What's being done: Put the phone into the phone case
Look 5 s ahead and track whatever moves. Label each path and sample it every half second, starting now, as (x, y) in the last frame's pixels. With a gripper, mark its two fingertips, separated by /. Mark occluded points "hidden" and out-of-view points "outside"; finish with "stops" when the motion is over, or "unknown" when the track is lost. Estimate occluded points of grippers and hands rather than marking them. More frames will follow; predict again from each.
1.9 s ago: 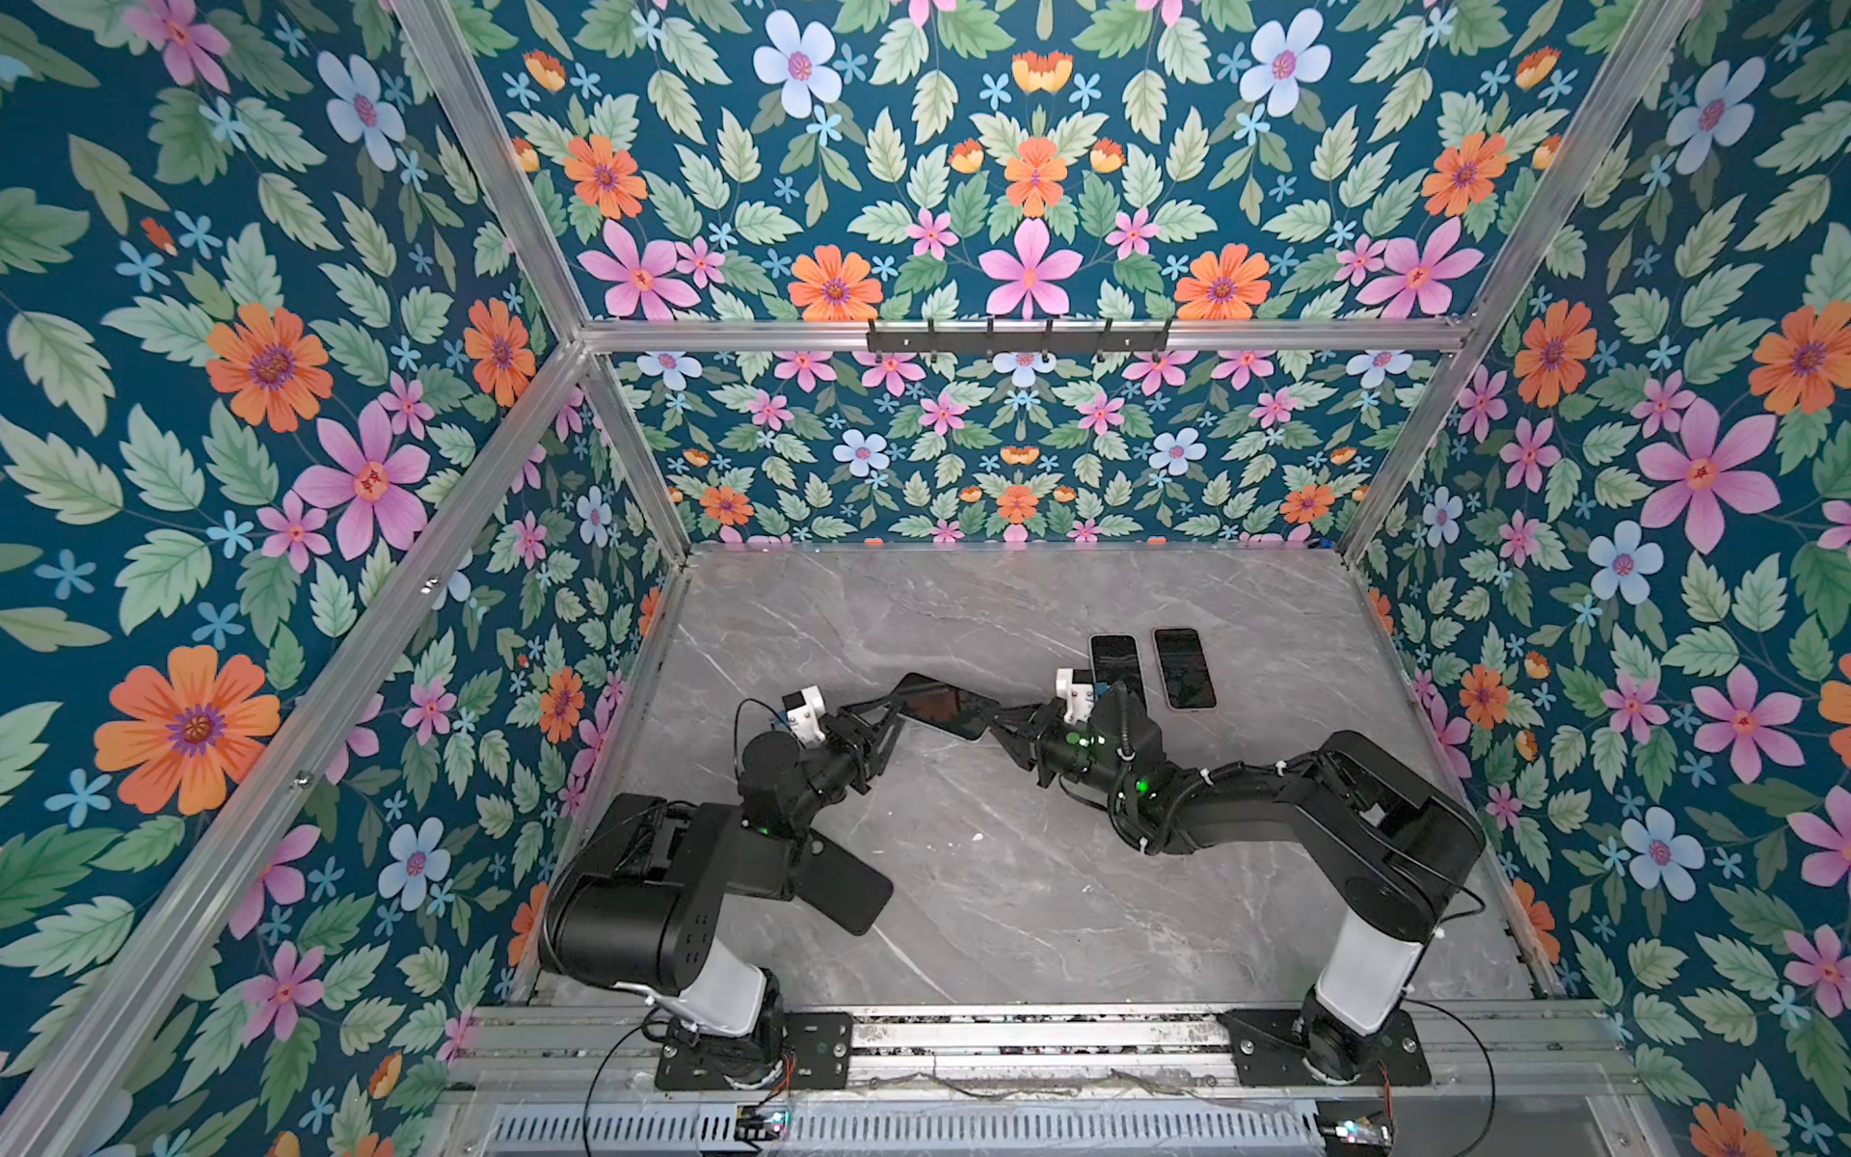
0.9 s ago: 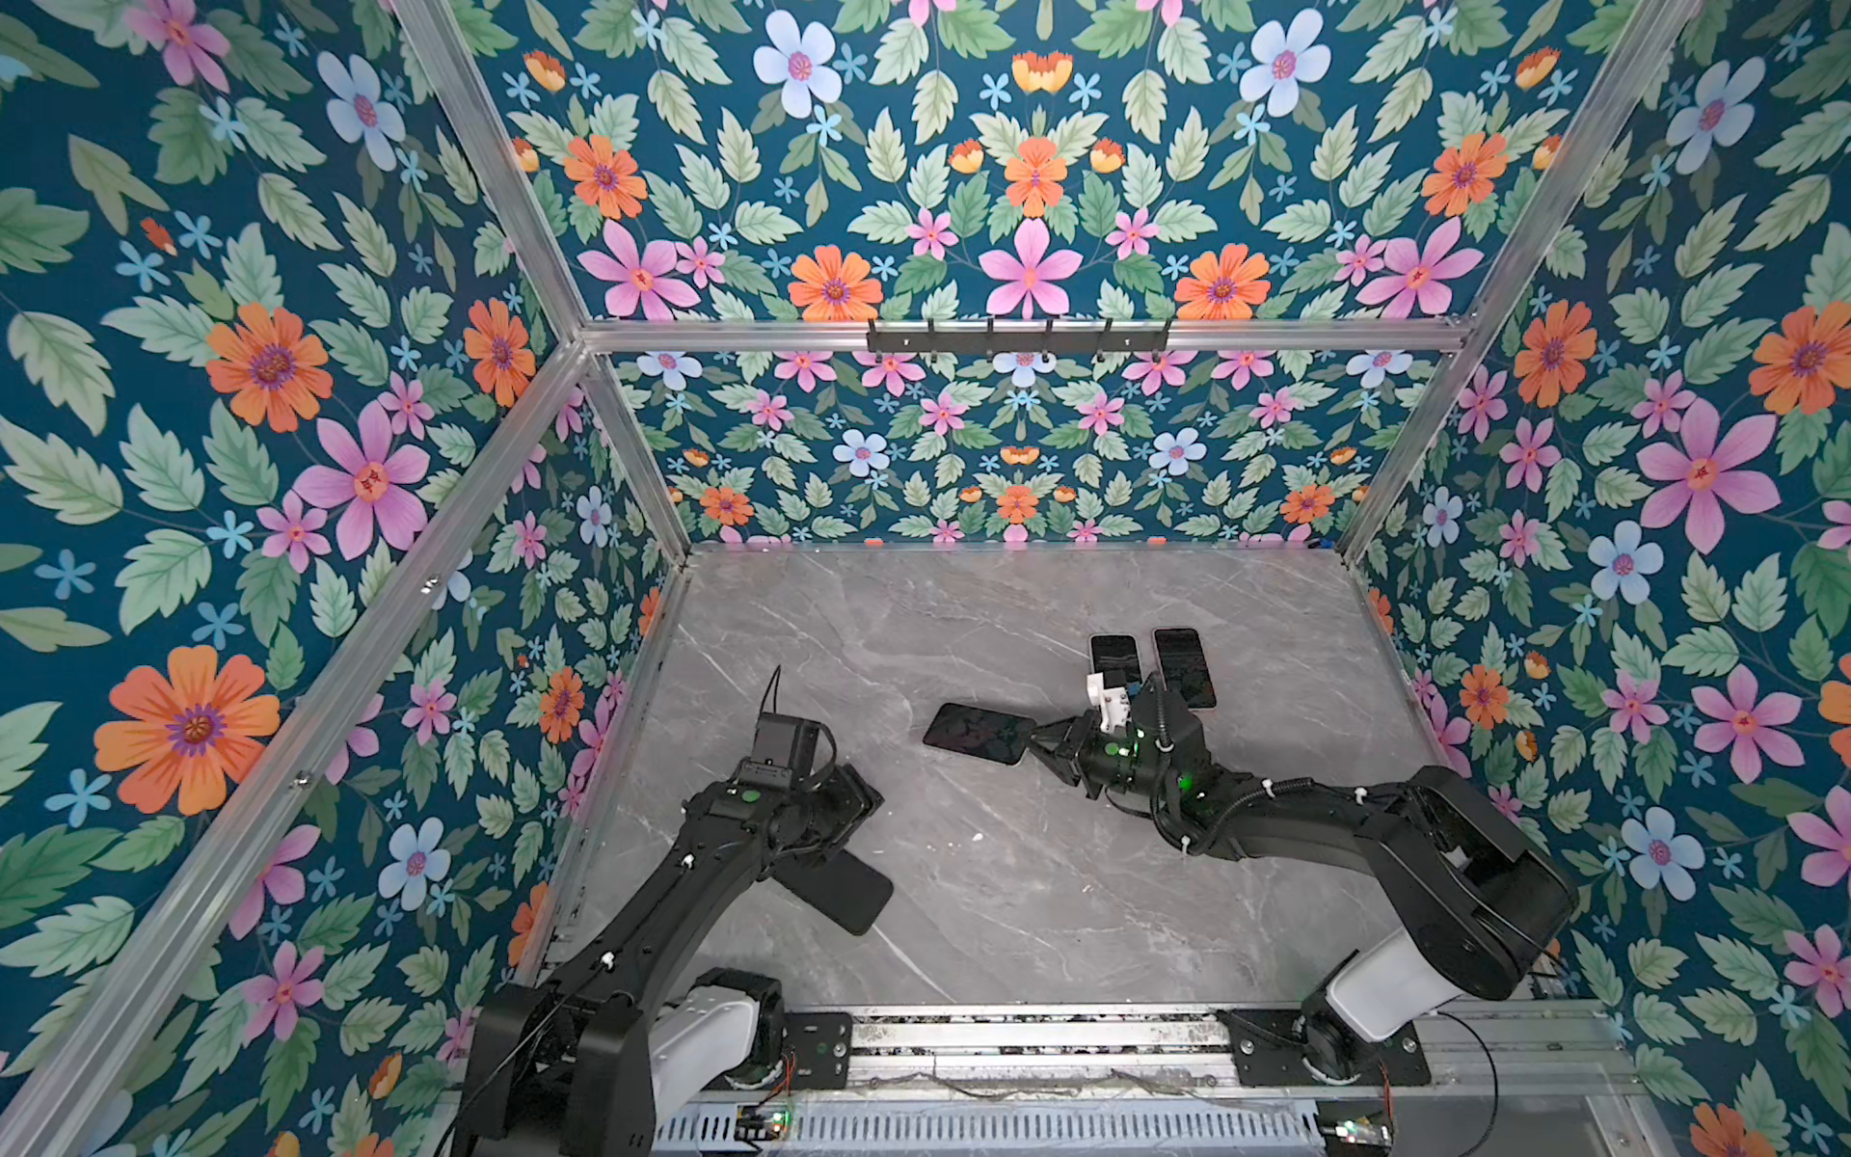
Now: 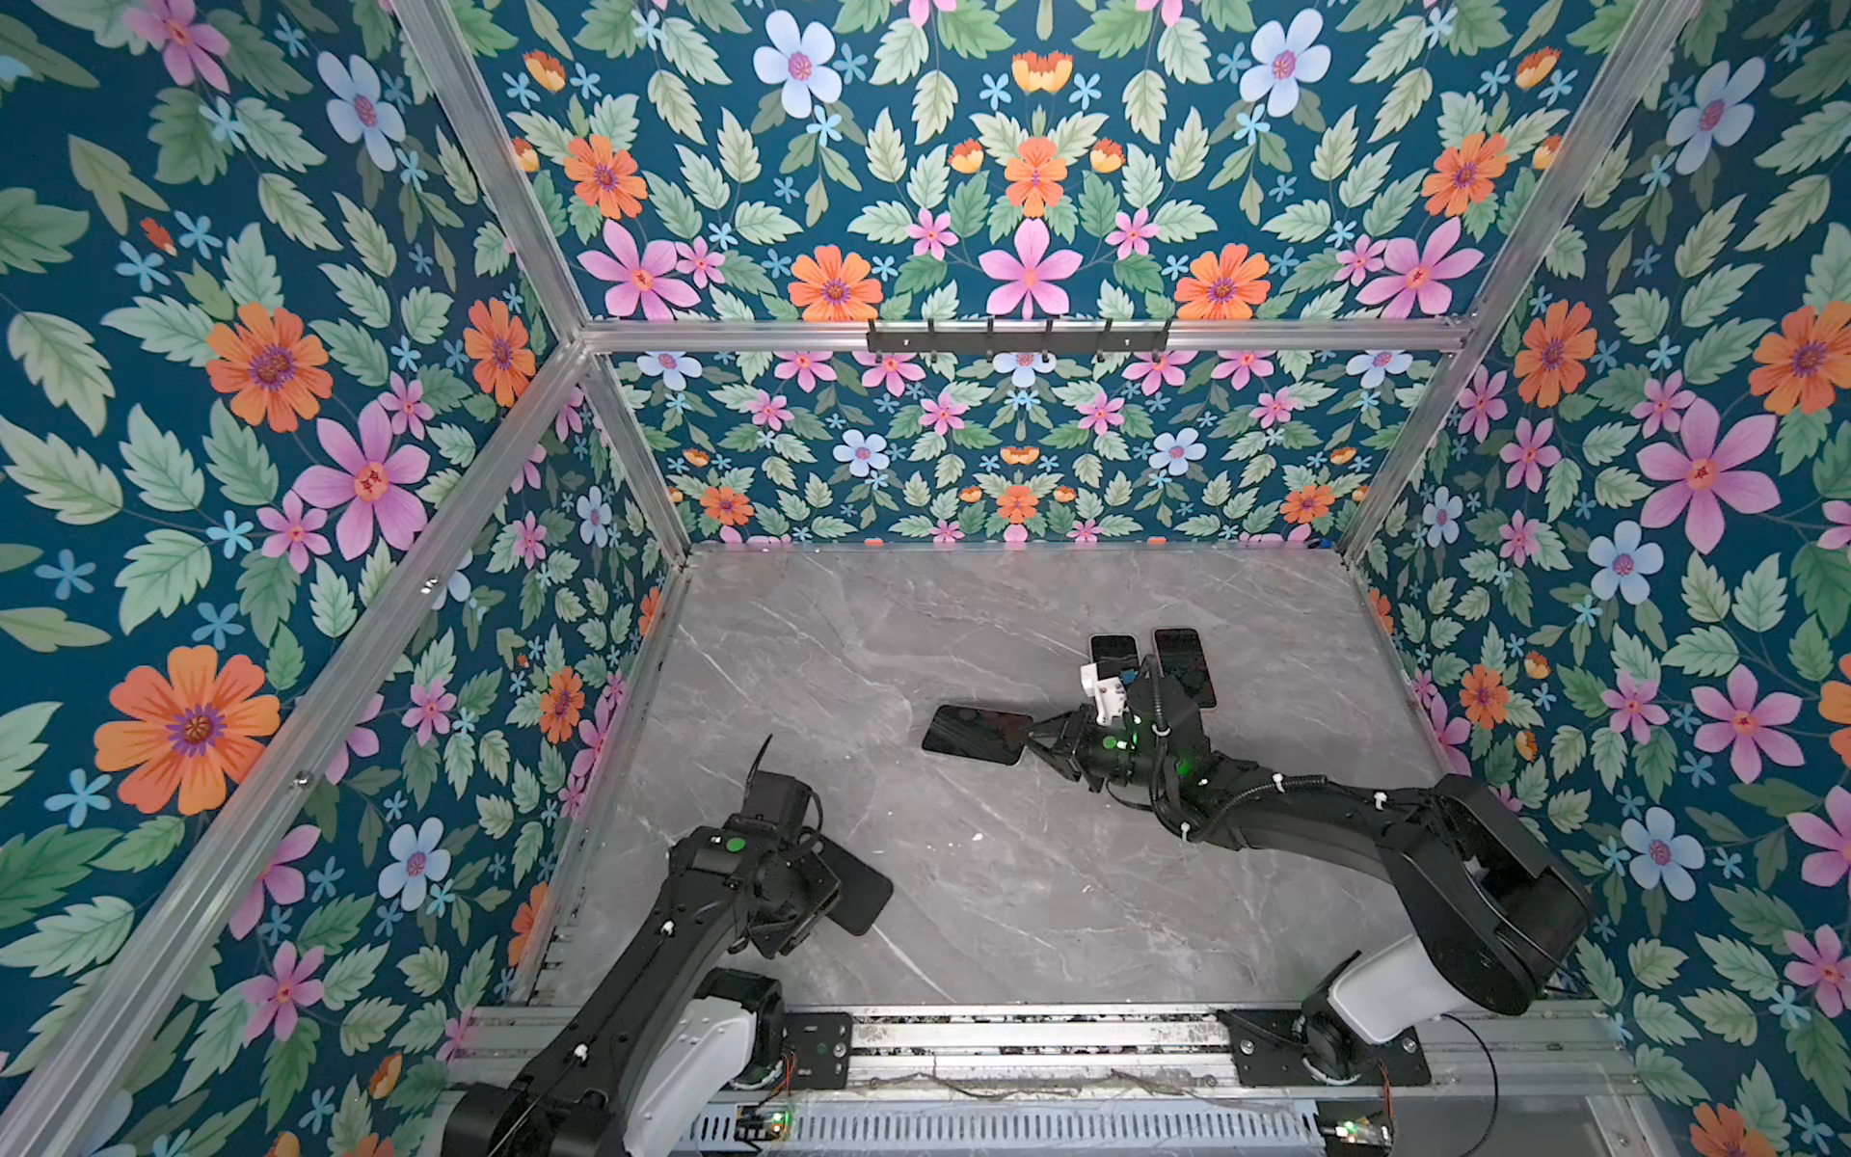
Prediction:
black smartphone: (978, 735) (978, 735) (978, 738) (989, 743) (1037, 741) (1084, 744) (1080, 750) (1076, 755) (1076, 755) (1069, 753) (1020, 739)
black phone case: (833, 879) (833, 879) (837, 877) (851, 856) (902, 810) (959, 772) (967, 774) (976, 775) (983, 770) stops
robot's left gripper: (808, 929)/(831, 905) (820, 915)/(826, 909) (819, 909)/(823, 906) (828, 887)/(829, 887) (883, 833)/(883, 833) (948, 794)/(948, 794) (946, 810)/(967, 798) (972, 824)/(994, 811) (995, 814)/(1016, 802) (981, 790)/(1003, 777) (922, 753)/(943, 739)
robot's right gripper: (1019, 732)/(1020, 734) (1019, 733)/(1020, 736) (1017, 736)/(1019, 737) (1027, 741)/(1028, 743) (1080, 741)/(1081, 743) (1128, 747)/(1129, 749) (1126, 759)/(1127, 761) (1118, 755)/(1119, 757) (1115, 754)/(1117, 756) (1110, 756)/(1111, 758) (1061, 737)/(1062, 739)

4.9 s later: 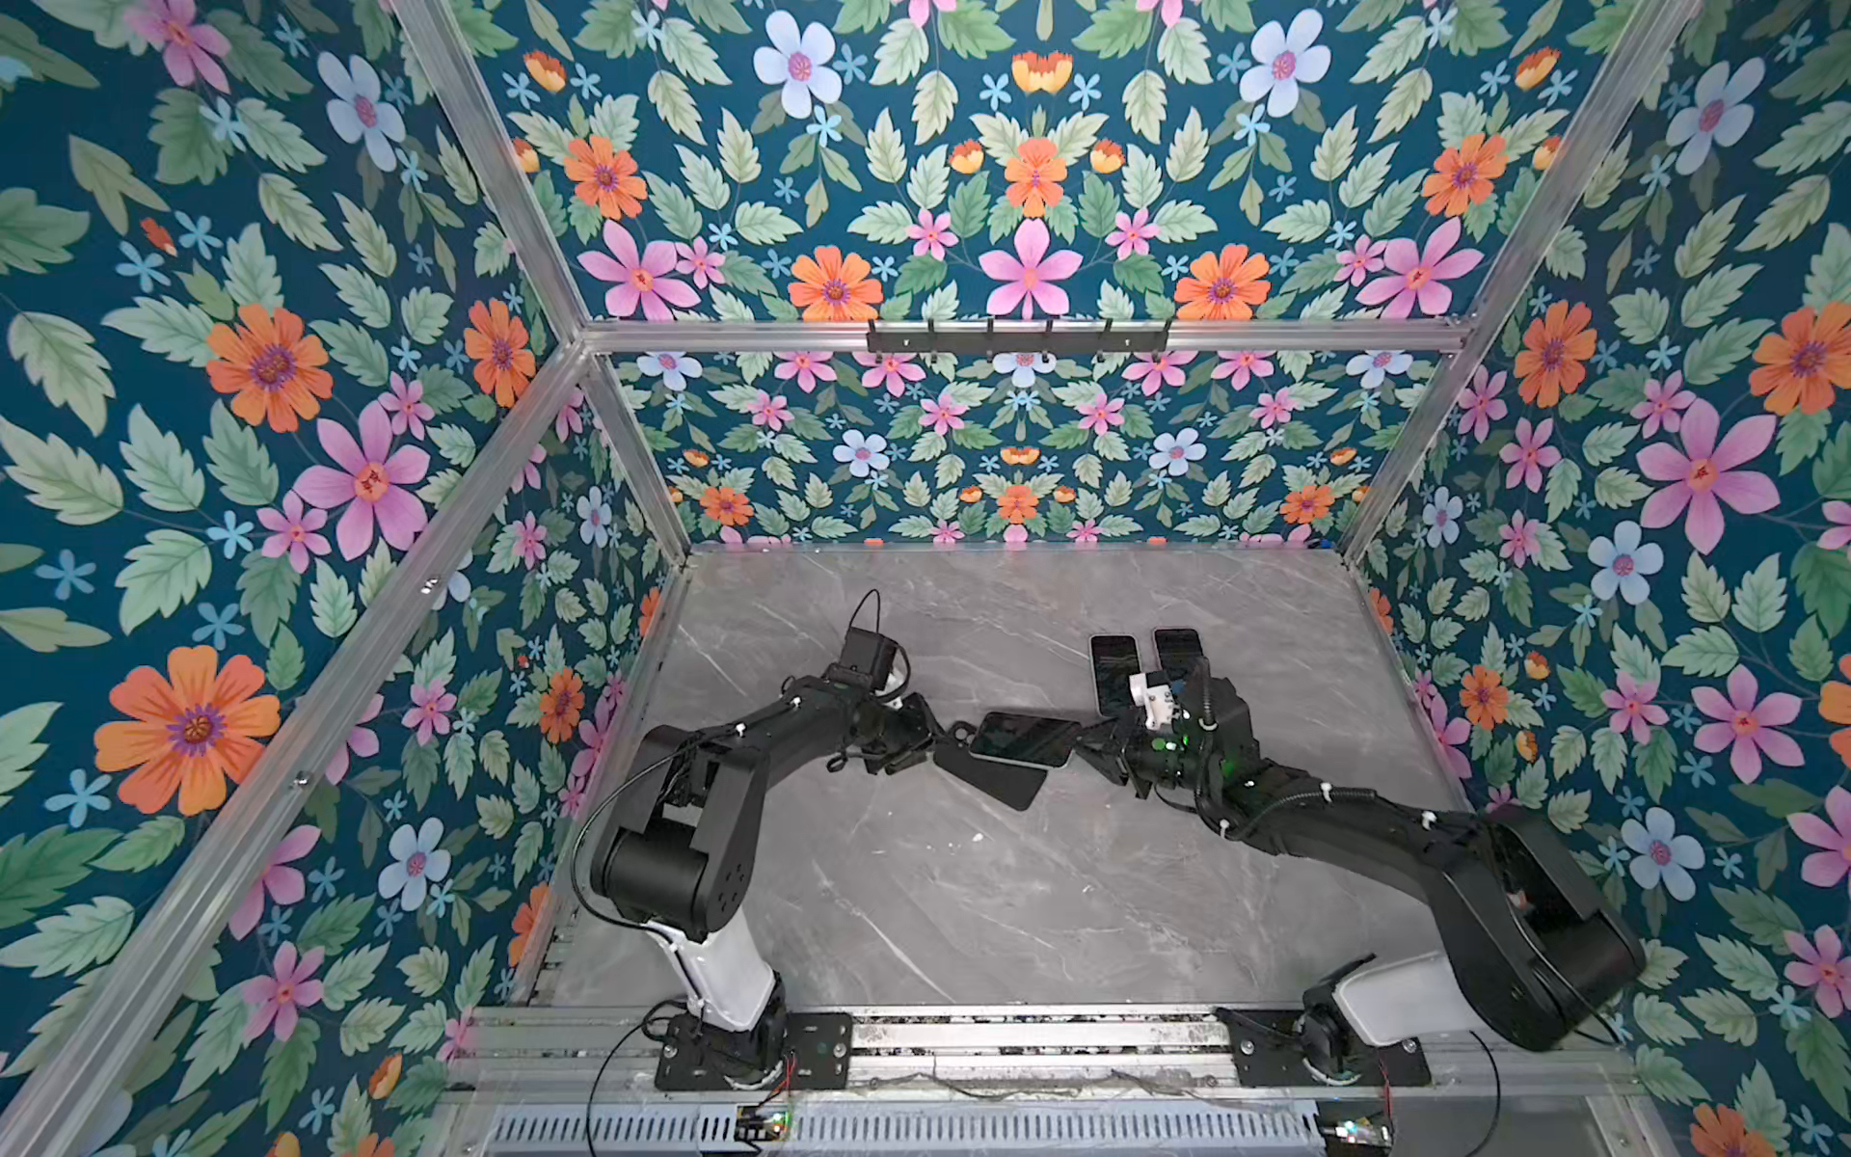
black smartphone: (1024, 738) (998, 746) (995, 749) stops
robot's right gripper: (1066, 737)/(1067, 739) (1042, 744)/(1043, 747) (1038, 750)/(1040, 753) (1035, 754)/(1037, 756) (1032, 759)/(1033, 761) (1032, 761)/(1033, 763) (1032, 762)/(1033, 764) (1031, 765)/(1032, 767) (1033, 770)/(1037, 777) (1043, 769)/(1056, 784) (1031, 790)/(1045, 797)

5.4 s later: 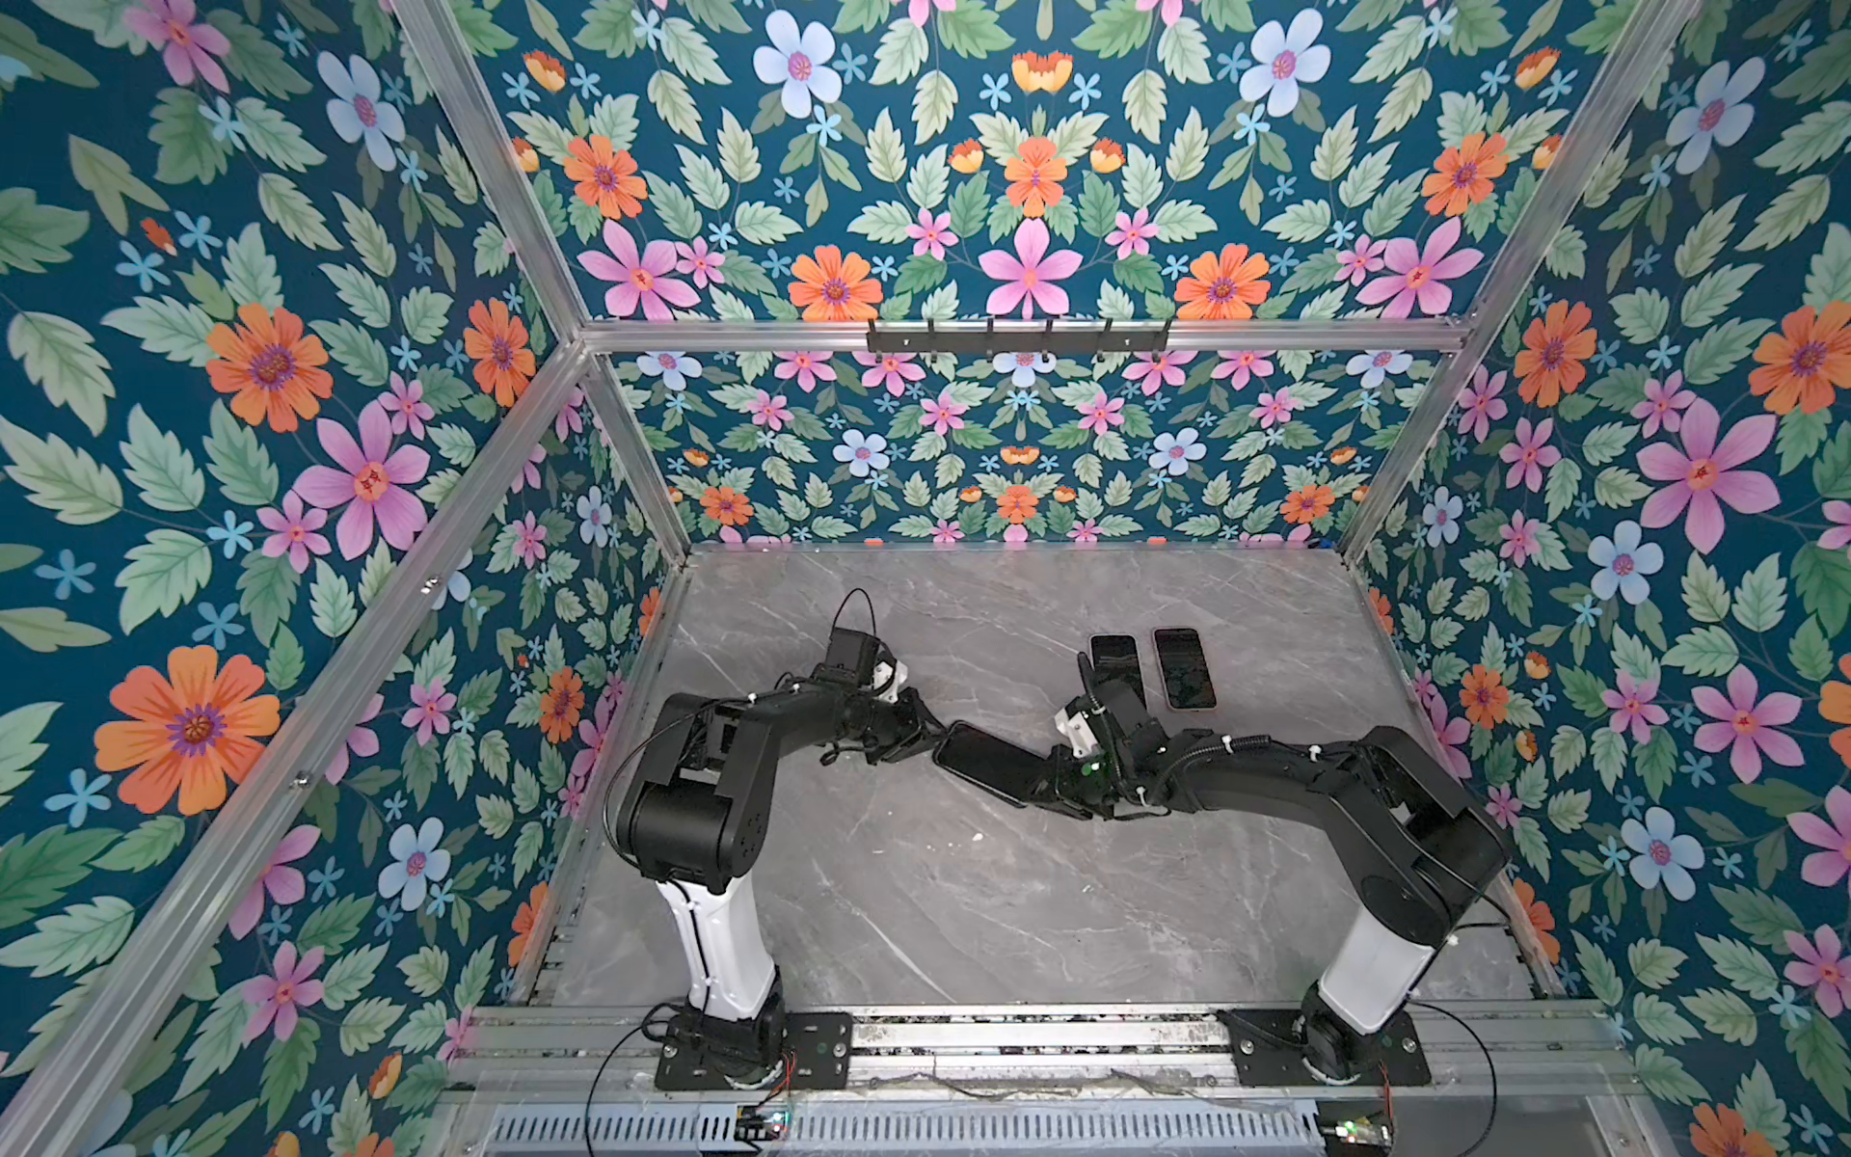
robot's right gripper: (1023, 795)/(1034, 800) (1017, 799)/(1027, 804) (1007, 808)/(1017, 812) (1019, 781)/(1037, 785) (1039, 770)/(1060, 775) (1041, 771)/(1061, 775) (1037, 766)/(1058, 770) (1039, 782)/(1057, 785) (1029, 787)/(1042, 790) stops

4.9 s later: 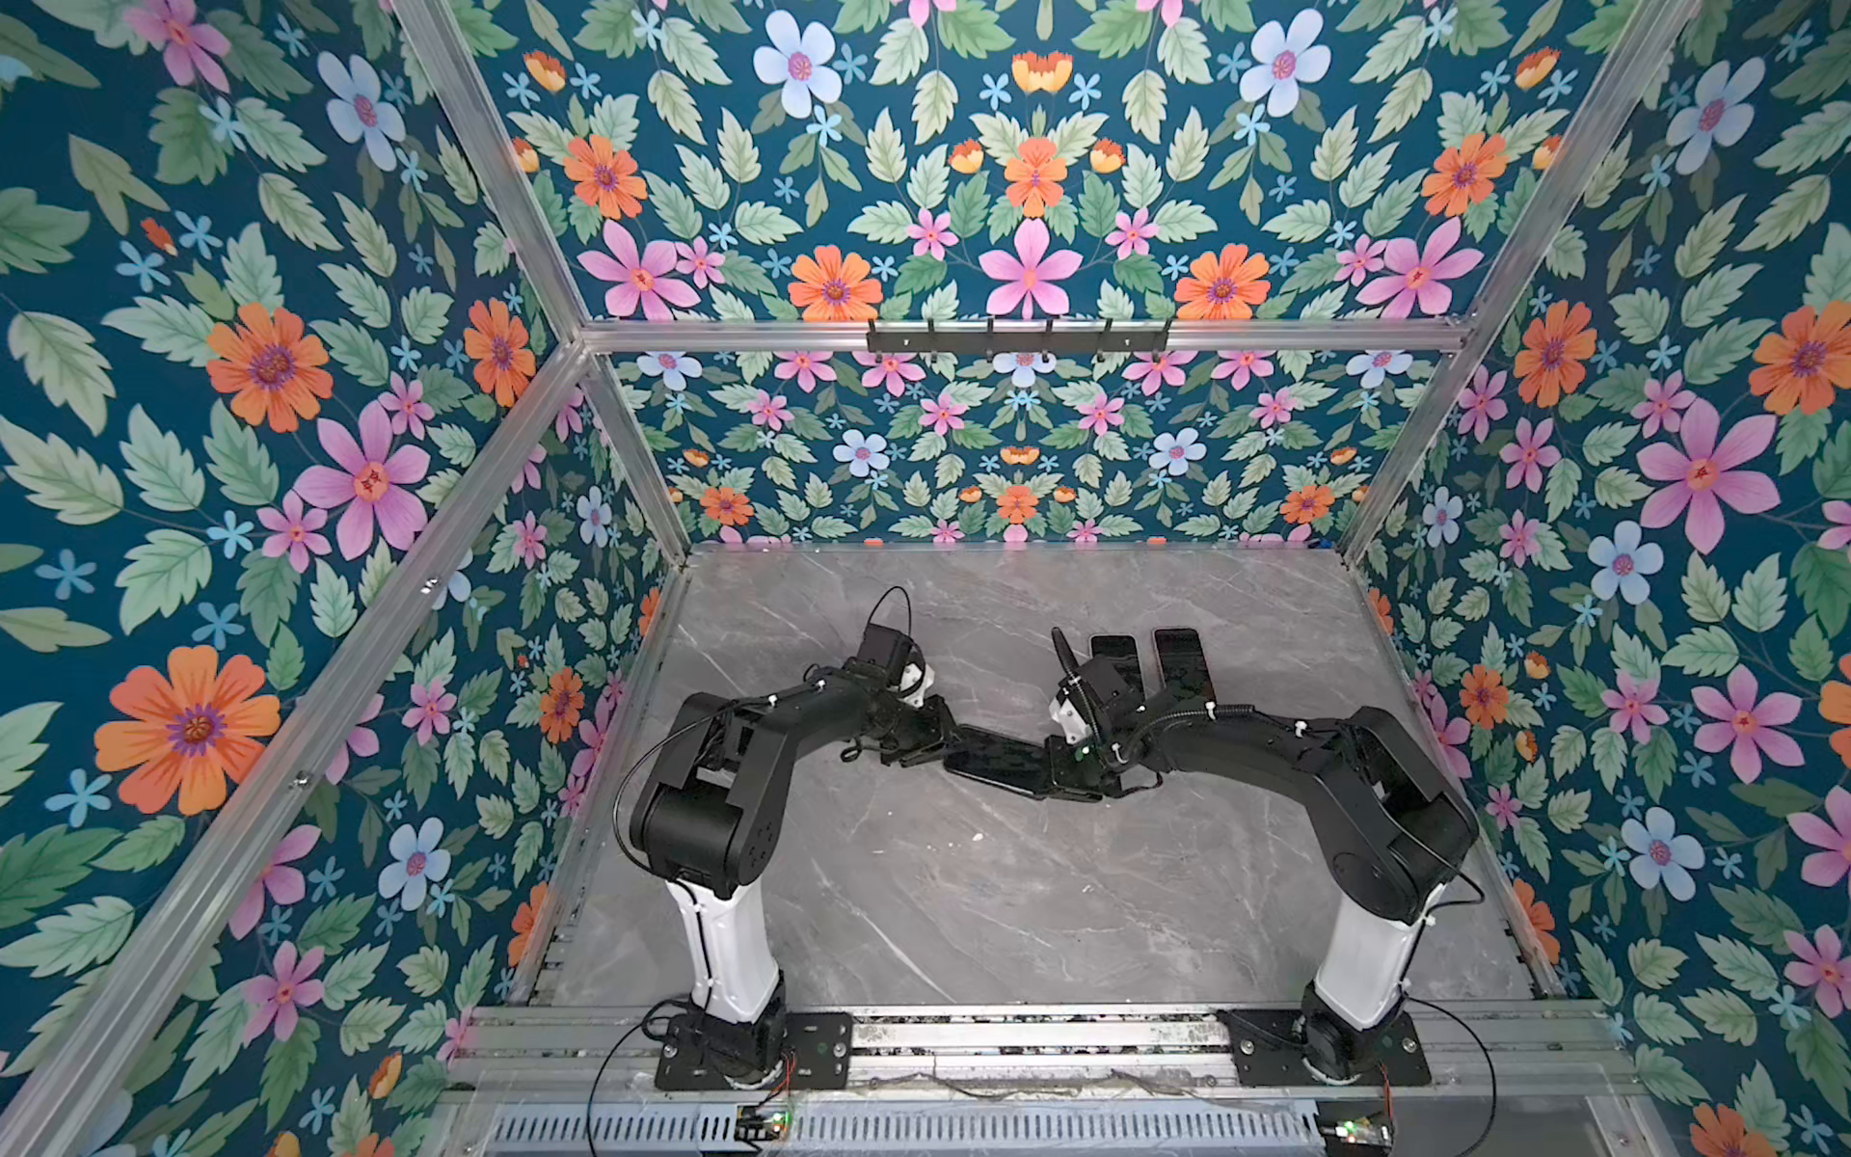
robot's left gripper: (948, 753)/(967, 745) (935, 745)/(956, 736) (929, 785)/(955, 773) (947, 799)/(968, 787) (954, 785)/(969, 777) (943, 799)/(957, 792) (951, 811)/(963, 806) stops
robot's right gripper: (1034, 790)/(1047, 792) (1022, 800)/(1035, 801) (1023, 750)/(1053, 751) (1014, 786)/(1035, 787) (995, 815)/(1011, 816) (994, 798)/(1012, 799) (995, 793)/(1016, 795) (994, 795)/(1015, 798) (987, 807)/(1007, 809) stops

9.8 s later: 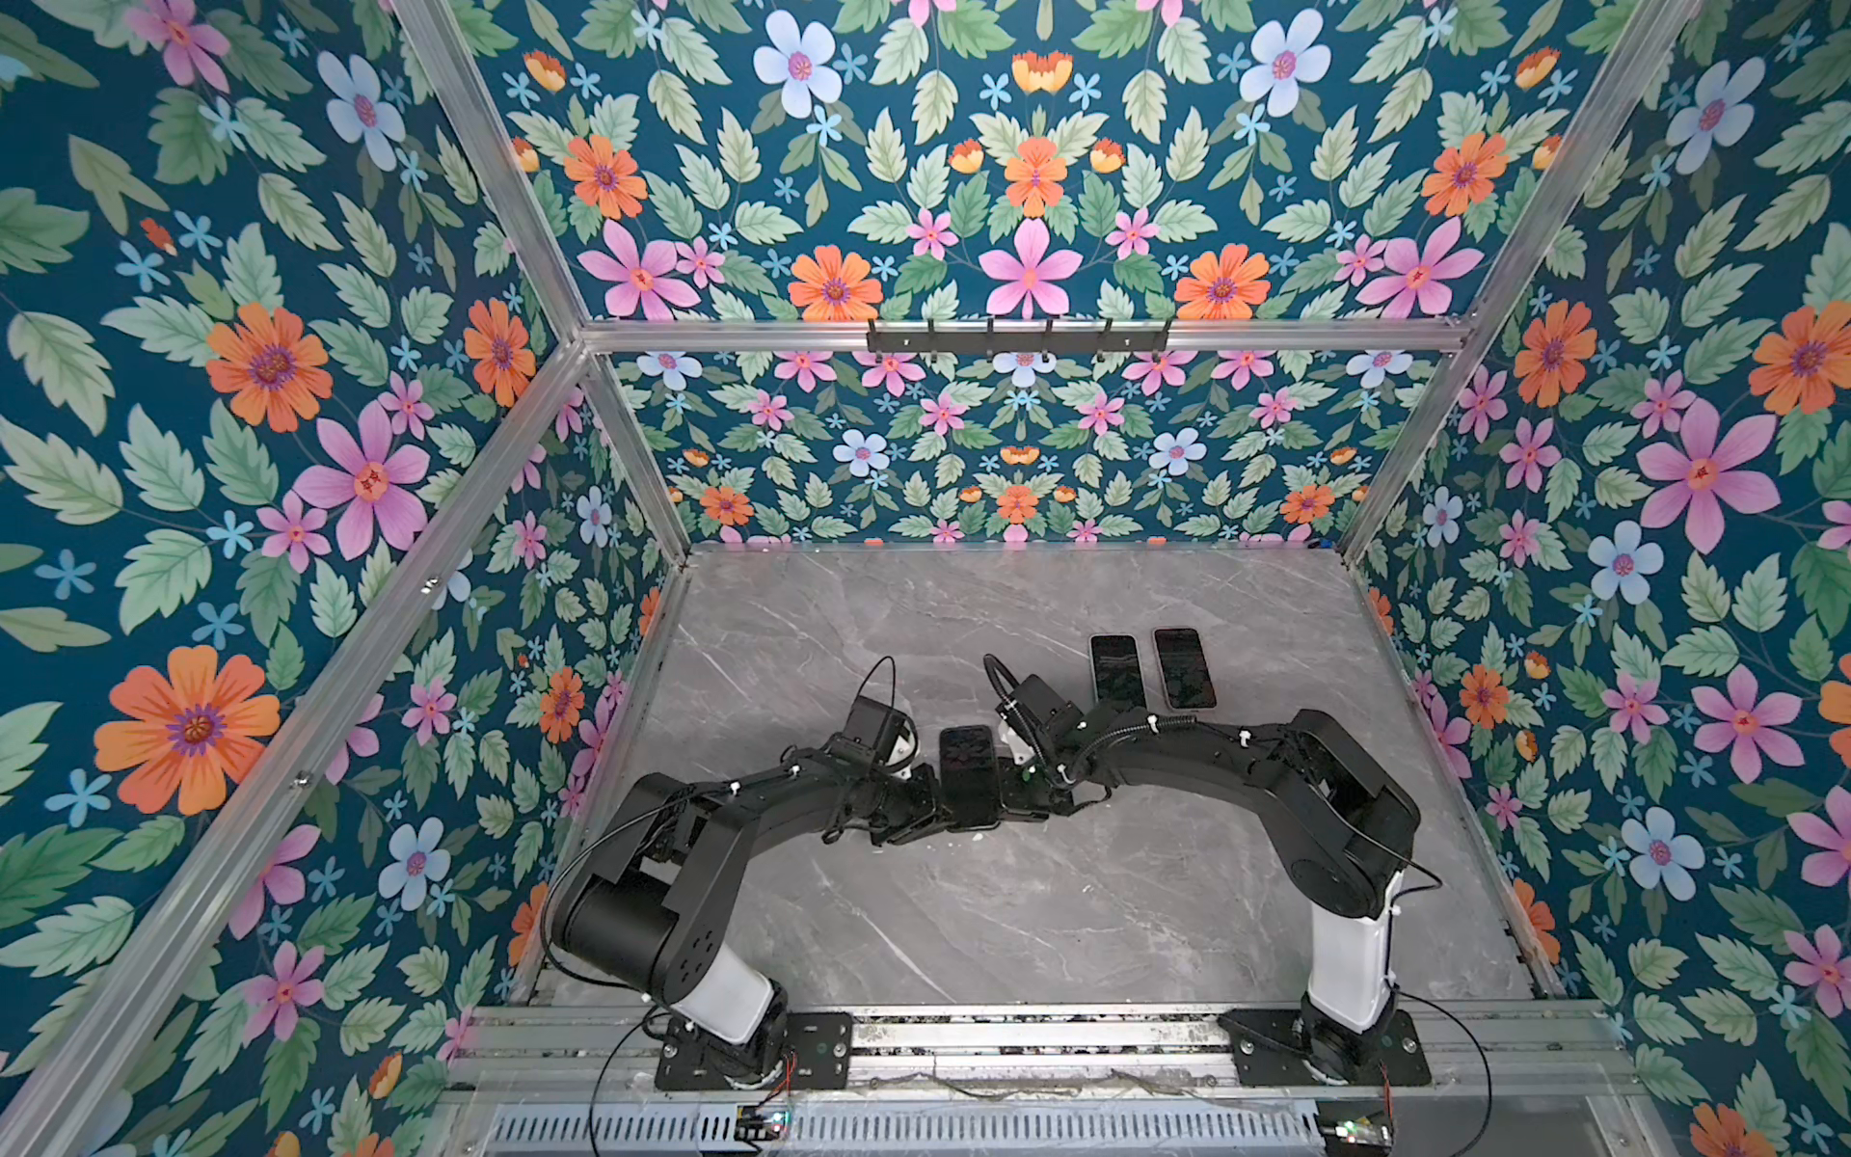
black smartphone: (969, 778) (969, 778) (969, 778) (969, 778) (969, 778) (969, 778) (969, 778) (969, 778) (969, 778) (1000, 733) (1028, 699)
black phone case: (969, 781) (969, 781) (969, 781) (969, 781) (969, 781) (969, 781) (969, 781) (969, 781) (969, 781) (1000, 733) (1028, 699)
robot's left gripper: (948, 826)/(961, 819) (945, 825)/(959, 818) (938, 830)/(955, 821) (942, 831)/(959, 822) (944, 830)/(959, 821) (927, 797)/(950, 789) (932, 772)/(996, 761) (936, 791)/(996, 783) (944, 794)/(994, 788) (968, 757)/(1017, 752) (1010, 701)/(1057, 696)
robot's right gripper: (994, 822)/(996, 822) (995, 817)/(998, 817) (995, 811)/(1011, 812) (989, 816)/(1000, 817) (992, 817)/(997, 818) (1000, 786)/(1020, 786) (1060, 791)/(1105, 788) (1052, 799)/(1106, 794) (1045, 795)/(1099, 791) (1073, 775)/(1129, 774) (1102, 770)/(1158, 774)

